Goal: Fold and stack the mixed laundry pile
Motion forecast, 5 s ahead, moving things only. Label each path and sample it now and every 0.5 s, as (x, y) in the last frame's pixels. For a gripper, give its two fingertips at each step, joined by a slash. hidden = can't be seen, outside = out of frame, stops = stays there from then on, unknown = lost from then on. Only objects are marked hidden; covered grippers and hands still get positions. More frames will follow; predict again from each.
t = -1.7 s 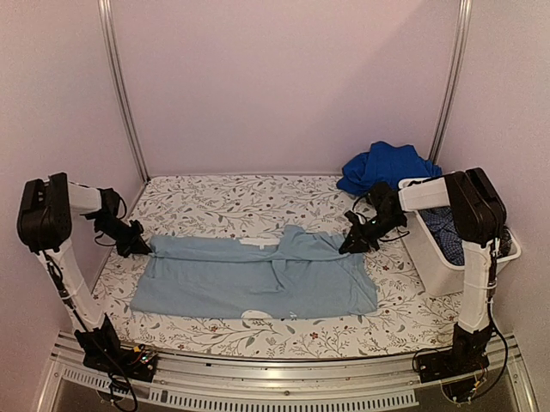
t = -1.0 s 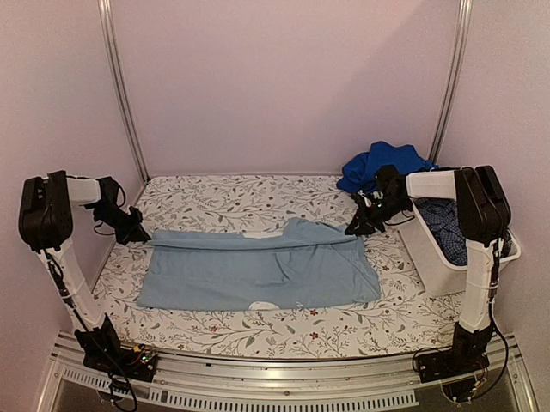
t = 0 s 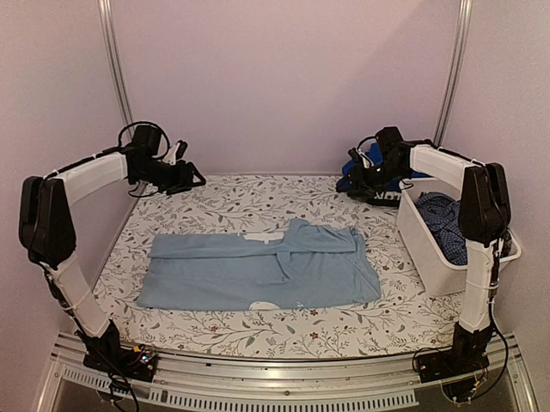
left gripper: (204, 185)/(206, 180) (263, 201)/(269, 197) (294, 219)/(299, 215) (296, 226)/(299, 223) (296, 236)/(299, 233) (289, 246)/(292, 242) (274, 251)/(278, 246) (275, 248)/(279, 244) (276, 246)/(279, 243) (276, 245)/(279, 242) (280, 263)/(282, 260)
right gripper: (336, 190)/(347, 196) (321, 214)/(335, 218) (316, 223)/(326, 225) (322, 225)/(326, 227) (318, 214)/(324, 217) (306, 211)/(314, 215) (292, 224)/(301, 227) (295, 228)/(300, 231) (297, 227)/(300, 229) (304, 230)/(307, 231) (318, 254)/(320, 256)

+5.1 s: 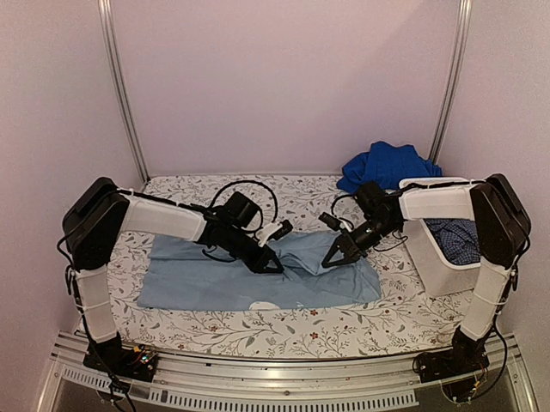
light blue printed t-shirt: (260, 270) (260, 270) (260, 270) (260, 270) (260, 270) (260, 270) (260, 270) (260, 270) (261, 270) (269, 266) (274, 263)
left gripper: (282, 272)/(284, 270) (270, 280)/(274, 275) (239, 240)/(247, 234) (232, 231)/(240, 224) (228, 232)/(235, 225) (205, 241)/(211, 235) (194, 245)/(200, 240) (193, 245)/(199, 240) (176, 243)/(185, 238) (170, 240)/(177, 235) (173, 239)/(180, 234)
right gripper: (322, 264)/(324, 267) (324, 286)/(330, 289) (345, 230)/(354, 235) (351, 228)/(358, 232) (349, 233)/(356, 236) (351, 231)/(355, 234) (348, 223)/(355, 227) (352, 235)/(357, 239) (355, 230)/(357, 233) (360, 219)/(362, 221) (362, 215)/(364, 217)

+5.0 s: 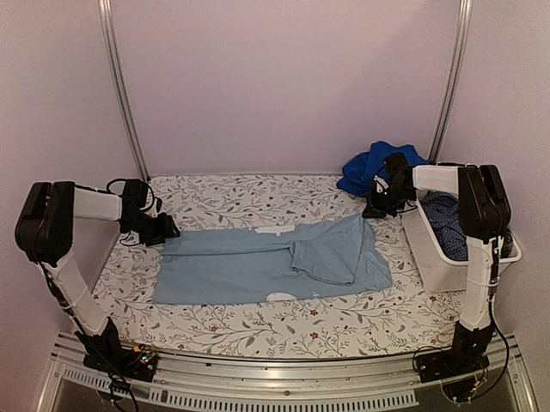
light blue printed t-shirt: (274, 263) (275, 263) (273, 261) (266, 258) (260, 255) (258, 254) (249, 253) (247, 253) (245, 255) (243, 260) (263, 265)
left gripper: (173, 239)/(180, 233) (167, 238)/(176, 232) (161, 235)/(171, 229) (154, 230)/(164, 224) (148, 225)/(157, 219) (184, 241)/(191, 237) (189, 257)/(196, 253) (204, 275)/(211, 272) (196, 270)/(203, 267) (196, 272)/(202, 269) (219, 275)/(226, 272)
right gripper: (362, 215)/(364, 217) (362, 215)/(364, 217) (358, 211)/(361, 214) (349, 202)/(352, 205) (340, 193)/(343, 197) (325, 227)/(335, 230) (312, 229)/(324, 230) (305, 213)/(314, 214) (302, 229)/(310, 230) (301, 234)/(308, 235) (304, 212)/(311, 214)

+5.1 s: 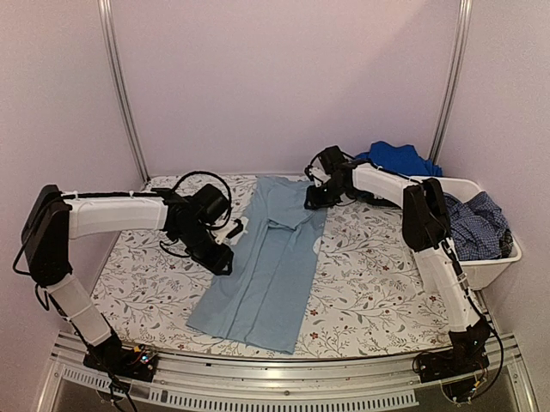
light blue printed t-shirt: (268, 266) (268, 266) (272, 263) (281, 256) (281, 256) (282, 256) (285, 256) (286, 257) (287, 262) (290, 265) (290, 266)
left gripper: (224, 276)/(231, 272) (226, 240)/(233, 235) (217, 229)/(224, 222) (217, 225)/(224, 217) (237, 261)/(244, 256) (250, 287)/(257, 283) (254, 294)/(261, 290) (237, 287)/(243, 283) (231, 310)/(237, 307) (236, 339)/(243, 334) (242, 346)/(249, 342)
right gripper: (304, 207)/(312, 209) (297, 217)/(306, 220) (306, 226)/(313, 228) (313, 214)/(321, 217) (302, 231)/(311, 233) (302, 251)/(310, 253) (308, 256)/(317, 257) (298, 304)/(308, 304) (320, 321)/(331, 322) (349, 340)/(362, 341) (348, 341)/(361, 343)

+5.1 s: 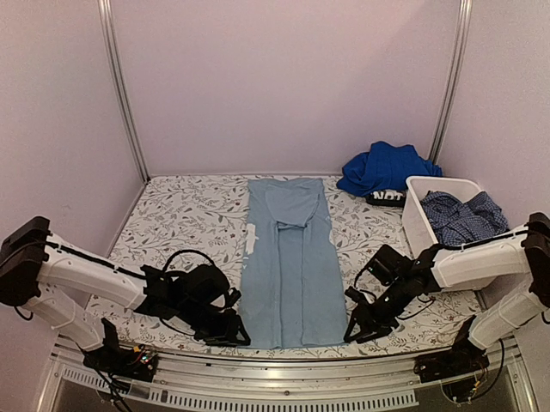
light blue printed t-shirt: (290, 266) (290, 263) (290, 252) (290, 242) (289, 232) (288, 227) stops
left gripper: (243, 346)/(250, 342) (250, 337)/(253, 335) (260, 306)/(261, 303) (260, 273)/(262, 270) (257, 239)/(259, 236) (250, 217)/(253, 214) (241, 214)/(247, 209) (252, 226)/(258, 221) (254, 216)/(260, 212) (233, 218)/(241, 214) (233, 241)/(241, 236)
right gripper: (345, 340)/(357, 342) (342, 328)/(344, 330) (330, 290)/(332, 293) (324, 257)/(326, 259) (321, 225)/(323, 227) (321, 207)/(326, 210) (324, 208)/(335, 213) (295, 225)/(303, 228) (302, 222)/(312, 227) (323, 225)/(332, 230) (331, 240)/(337, 244)

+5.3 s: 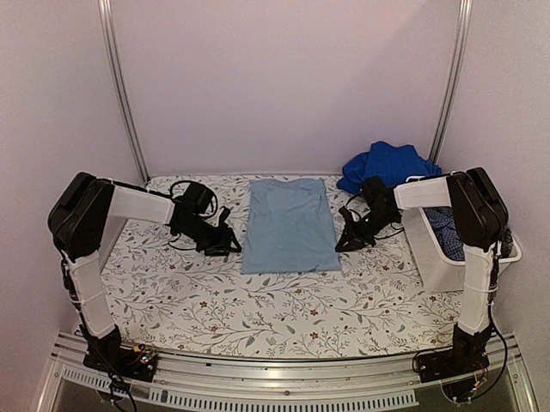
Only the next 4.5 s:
light blue printed t-shirt: (290, 227) (290, 227) (290, 228) (290, 232) (290, 247) (290, 249) (291, 237) (289, 224) stops
left gripper: (234, 254)/(242, 249) (240, 265)/(248, 259) (246, 274)/(252, 270) (247, 283)/(250, 280) (245, 286)/(247, 283) (243, 266)/(245, 264) (242, 227)/(244, 225) (242, 205)/(243, 202) (246, 213)/(248, 210) (246, 203)/(254, 198)
right gripper: (335, 249)/(339, 252) (335, 257)/(342, 262) (336, 267)/(342, 271) (337, 276)/(339, 279) (339, 275)/(341, 278) (337, 254)/(340, 257) (333, 213)/(335, 216) (324, 191)/(327, 194) (324, 204)/(327, 206) (325, 194)/(331, 200)

